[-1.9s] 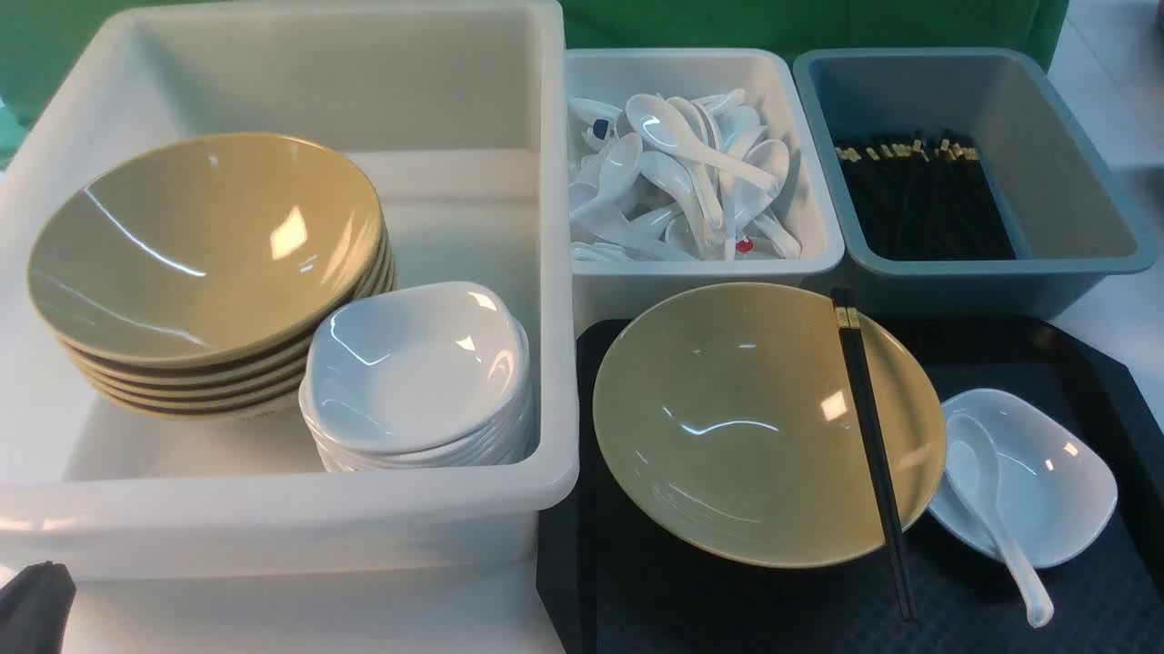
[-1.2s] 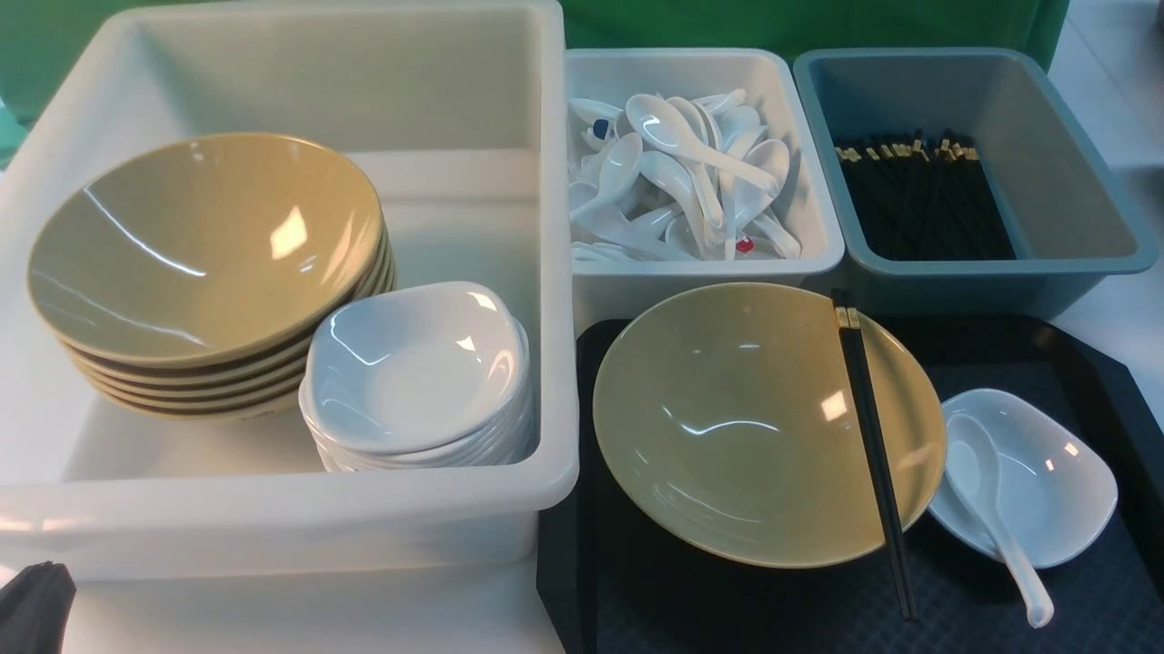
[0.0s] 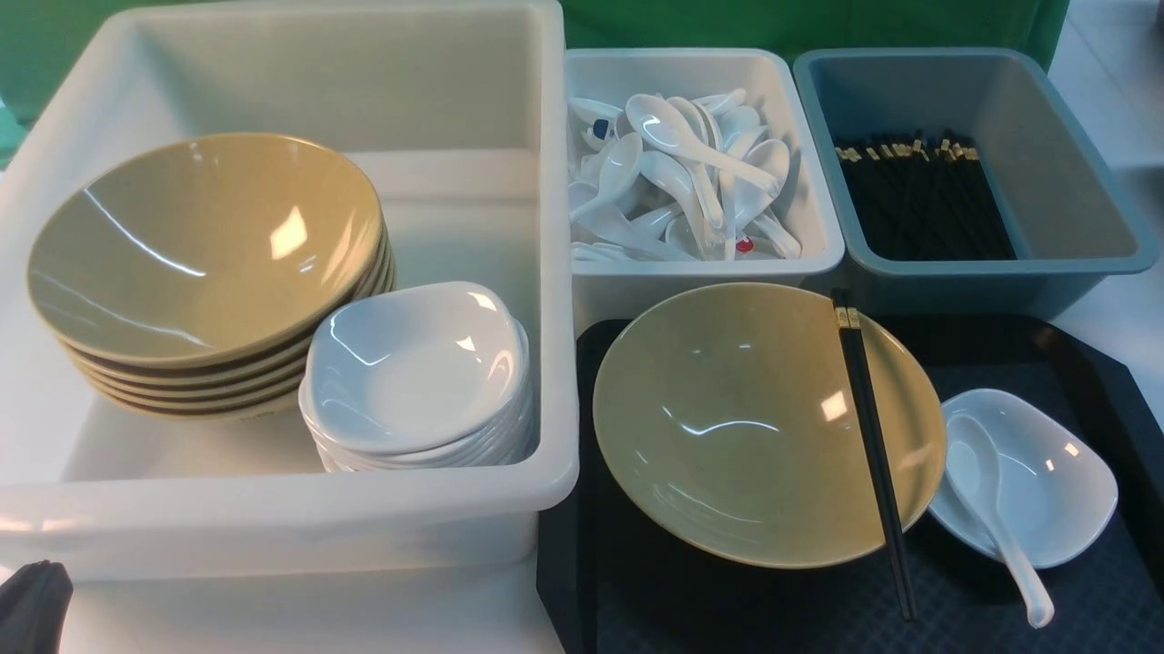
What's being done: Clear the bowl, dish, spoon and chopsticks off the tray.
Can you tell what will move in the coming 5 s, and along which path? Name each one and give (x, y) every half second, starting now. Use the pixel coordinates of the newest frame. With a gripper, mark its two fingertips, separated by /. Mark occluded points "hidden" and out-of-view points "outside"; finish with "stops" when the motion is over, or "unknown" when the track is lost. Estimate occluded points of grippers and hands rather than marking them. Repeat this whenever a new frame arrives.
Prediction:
black chopsticks: (875, 451) (875, 451) (875, 451) (875, 451) (875, 451) (875, 451) (901, 342) (928, 233) (944, 193) (953, 199) (956, 203)
robot's left gripper: (54, 580)/(54, 580) (114, 544)/(114, 544) (95, 489)/(95, 489) (132, 387)/(132, 387) (491, 460)/(491, 460) (496, 588)/(496, 588) (491, 568)/(491, 568) (496, 561)/(496, 561) (662, 269)/(662, 269) (673, 219)/(673, 219) (605, 393)/(605, 393)
robot's right gripper: outside outside outside outside (960, 413)/(984, 400) (822, 411)/(913, 382) (808, 423)/(881, 409) (842, 358)/(865, 353) outside/(957, 1) (927, 126)/(973, 135) (964, 275)/(1050, 261)

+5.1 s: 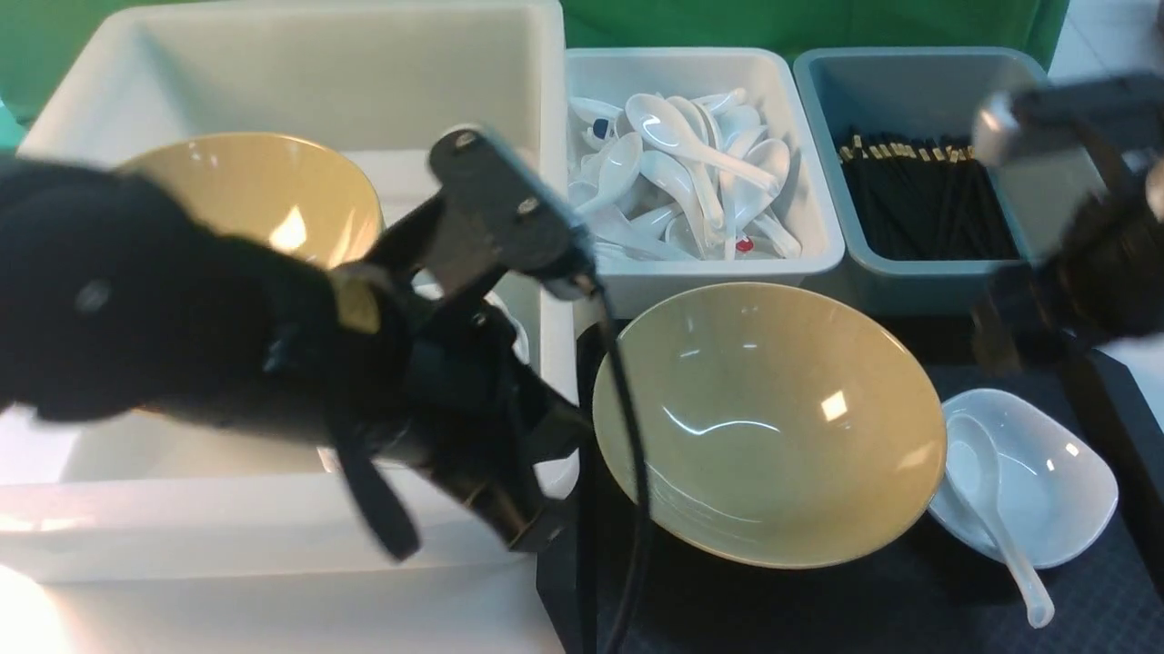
white soup spoon: (993, 511) (993, 511) (1015, 529) (1049, 547) (1059, 543) (1026, 529) (1026, 529) (1030, 546) (1033, 376) (806, 87) (695, 145)
tan bowl: (769, 425) (769, 425) (755, 418) (744, 412) stops
small white dish: (1018, 478) (1018, 478) (1015, 491) (1015, 501) (1015, 499) (1015, 494) (1015, 494) (1015, 508) (1015, 518) stops
robot's left gripper: (580, 425)/(580, 425) (584, 400)/(584, 400) (592, 442)/(592, 442) (591, 444)/(591, 444) (595, 410)/(595, 410) (428, 408)/(428, 408) (424, 402)/(424, 402) (430, 412)/(430, 412) (429, 419)/(429, 419) (428, 415)/(428, 415) (450, 403)/(452, 404)
robot's right gripper: (983, 336)/(1073, 321) (1003, 549)/(1095, 541) (929, 496)/(1012, 492) (994, 538)/(1057, 529) (1026, 523)/(1052, 517) (1026, 195)/(1030, 193) (1053, 523)/(1076, 520) (960, 545)/(1044, 545) (988, 473)/(1046, 464) (766, 52)/(815, 49) (692, 54)/(762, 49)

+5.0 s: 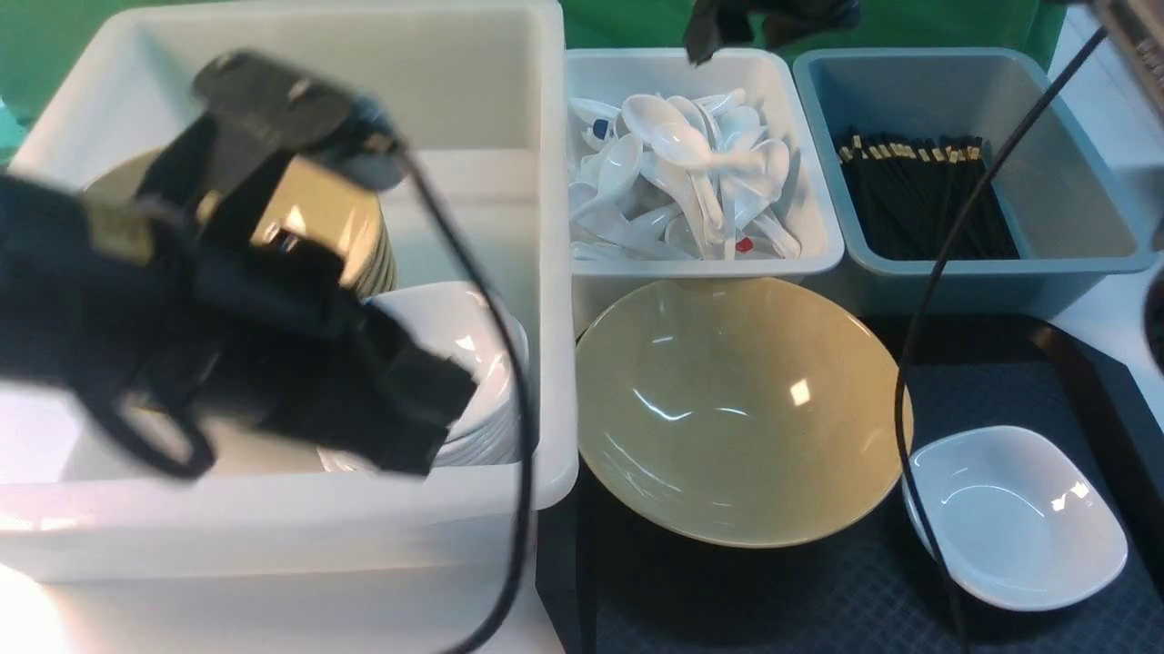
tan bowl: (744, 412) (744, 412) (744, 412) (744, 412) (733, 403) (706, 407) (706, 407) (704, 407) (704, 407) (704, 407) (784, 492)
large white tub: (282, 282) (282, 282) (282, 282) (282, 282) (269, 282) (253, 282) (253, 282) (247, 282) (244, 282) (222, 282) (222, 282)
stack of tan bowls: (209, 274) (209, 274) (209, 274) (209, 274) (196, 274) (178, 274) (178, 274) (173, 274) (169, 274) (144, 274) (144, 274)
stack of white dishes: (416, 385) (416, 385) (416, 385) (416, 385) (398, 385) (375, 387) (375, 387) (369, 387) (364, 387) (331, 391) (331, 391)
robot's left gripper: (450, 403)/(452, 404) (614, 259)/(662, 293) (625, 269)/(683, 312) (629, 271)/(698, 304) (621, 317)/(686, 349) (597, 320)/(656, 352) (696, 414)/(753, 469) (586, 333)/(646, 367) (561, 290)/(618, 329) (547, 328)/(599, 368) (641, 381)/(645, 383)
robot's right gripper: (692, 54)/(762, 49) outside (1078, 264)/(1132, 232) (1113, 226)/outside (1109, 207)/outside (1111, 209)/outside (1113, 219)/outside (1113, 220)/outside (1105, 233)/(1161, 201) stops

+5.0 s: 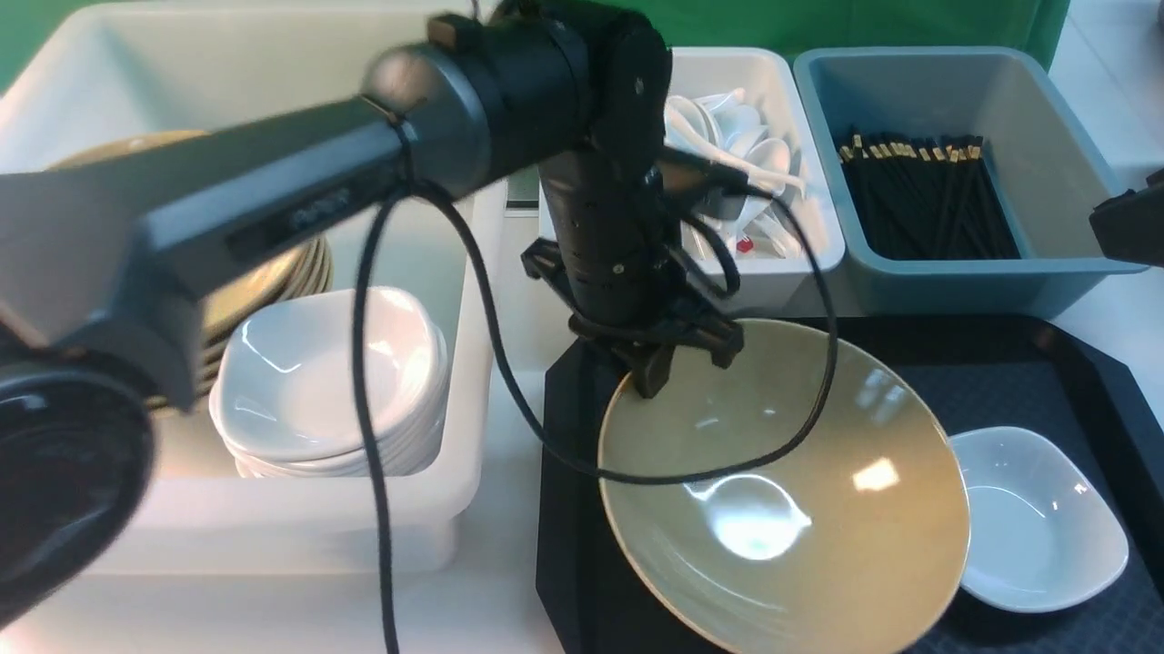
tan bowl: (784, 492) (598, 207) (271, 197) (138, 200) (135, 213) (132, 226) stops
small white dish: (1015, 518) (1015, 518) (1015, 518) (1015, 518) (1015, 518) (1015, 518) (1021, 528) (918, 397) (635, 141) (353, 327) (287, 352)
robot's left gripper: (641, 381)/(645, 383) (454, 114)/(458, 114) outside outside outside/(39, 85) (729, 329)/(804, 368) (906, 453)/(971, 494) (940, 472)/(945, 476) (475, 60)/(477, 61) (274, 291)/(280, 292) (190, 300)/(262, 317)
robot's right gripper: (1104, 231)/(1161, 199) (1111, 213)/outside (1100, 186)/(1158, 155) (1099, 176)/(1157, 145) (1103, 205)/(1160, 174) outside outside outside (1023, 236)/(1027, 232) (693, 314)/(697, 308) (699, 322)/(704, 315)

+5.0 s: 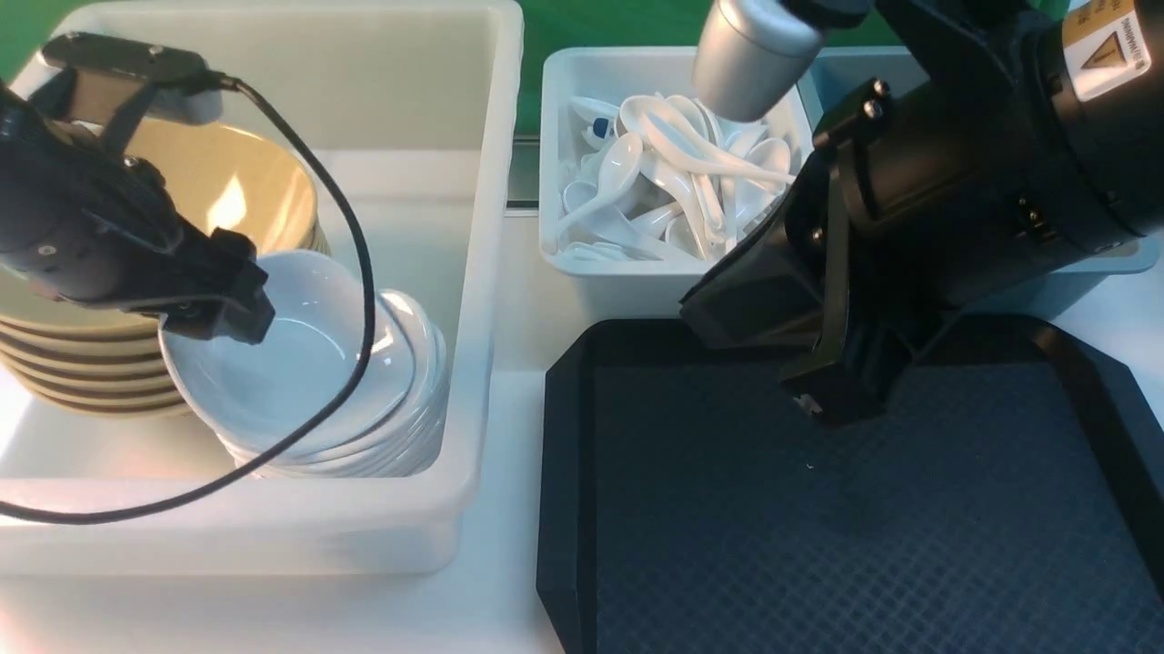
small white dish: (287, 352) (298, 356) (308, 350) (323, 345) (323, 352) (324, 360) stops
robot's left gripper: (190, 300)/(262, 317) (15, 333)/(102, 345) (121, 350)/(122, 350) (215, 344)/(216, 344) (163, 185)/(164, 185) (250, 284)/(251, 284) (118, 224)/(119, 224) (9, 462)/(10, 462) outside stops
robot's right gripper: (699, 322)/(704, 315) (750, 310)/(754, 302) (819, 380)/(824, 372) (833, 409)/(837, 401) (825, 394)/(829, 386) (837, 417)/(841, 409) (838, 379)/(843, 371) (1092, 331)/(1099, 320) (1144, 301)/(1151, 291) (1156, 294)/outside outside

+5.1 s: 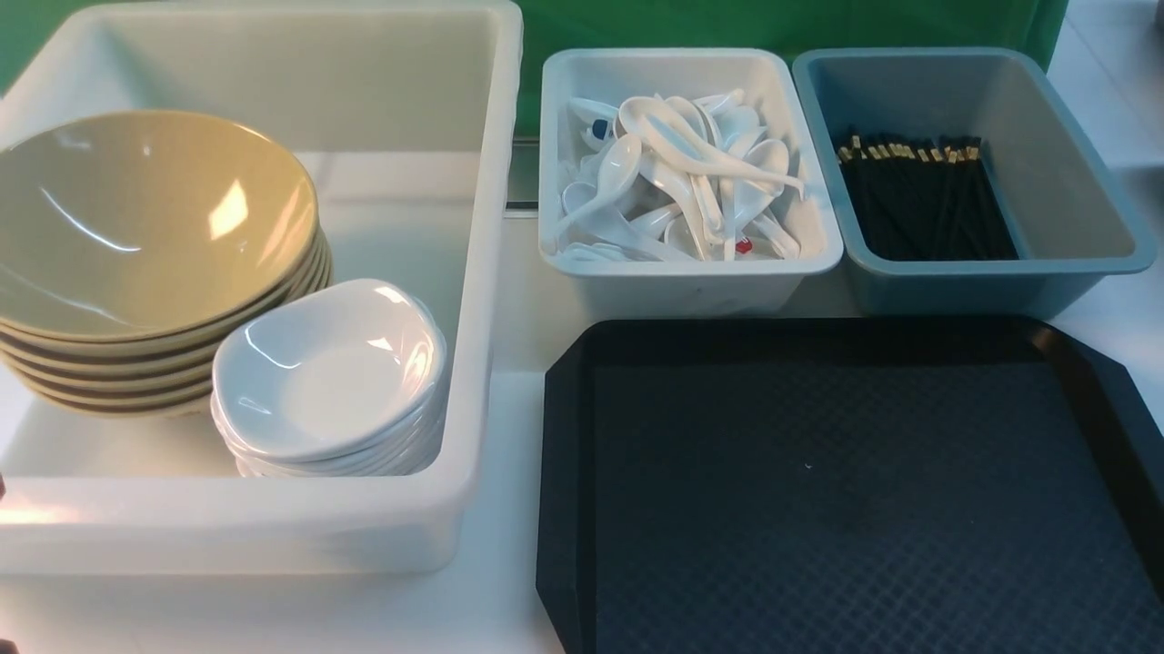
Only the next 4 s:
robot's left gripper: outside outside outside outside (1, 505)/(2, 505) (57, 581)/(58, 581) stops

